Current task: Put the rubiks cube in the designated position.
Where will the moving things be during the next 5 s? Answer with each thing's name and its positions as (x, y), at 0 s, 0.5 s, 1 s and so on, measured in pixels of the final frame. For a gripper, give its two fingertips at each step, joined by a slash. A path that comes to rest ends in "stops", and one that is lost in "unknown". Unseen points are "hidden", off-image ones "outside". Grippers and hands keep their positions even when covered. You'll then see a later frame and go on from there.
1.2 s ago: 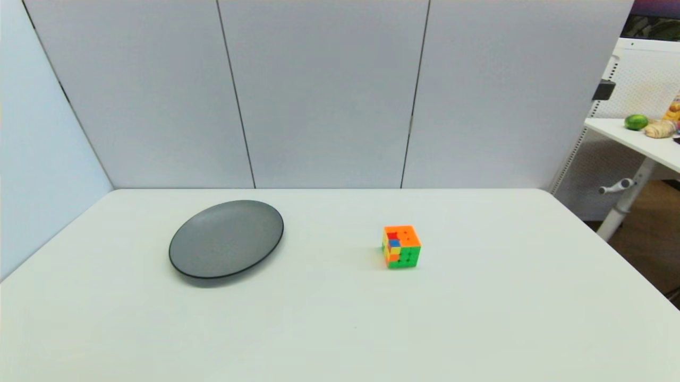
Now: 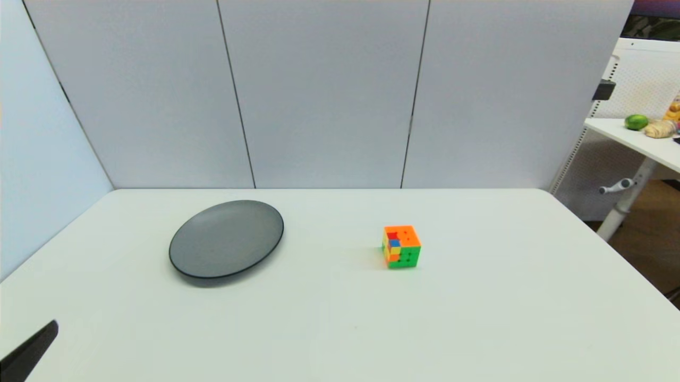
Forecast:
multicolored Rubik's cube: (401, 246) (401, 246) (401, 246) (401, 246) (401, 246) (401, 245) (401, 245) (401, 245) (401, 244) (400, 236) (358, 205)
robot's left gripper: outside/(45, 333) (174, 175)/(227, 209) (312, 182)/(351, 218) (362, 197)/(392, 232) (376, 212)/(401, 247) (380, 216)/(403, 252) (382, 216)/(406, 252) (391, 219)/(414, 255) (399, 226)/(418, 254) (401, 233)/(414, 252) (373, 194)/(388, 210)

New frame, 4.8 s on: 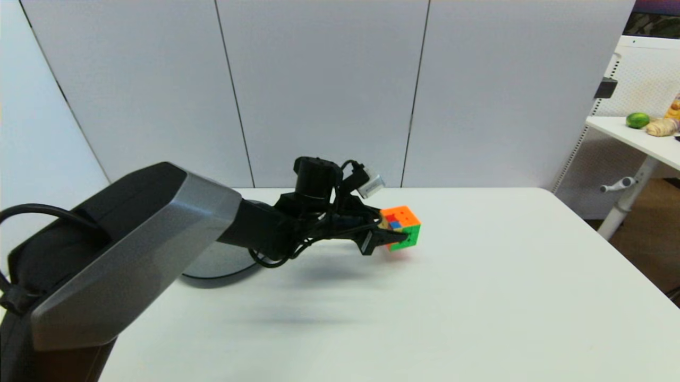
multicolored Rubik's cube: (398, 228) (297, 172) (169, 188) (133, 208) (138, 219) (148, 227) (150, 233) stops
robot's left gripper: (396, 217)/(410, 236) (304, 159)/(319, 171) (152, 183)/(173, 190) (110, 200)/(135, 205) (129, 213)/(152, 218) (138, 221)/(164, 227) (123, 210)/(160, 219) (75, 207)/(132, 227) outside/(45, 356) outside outside

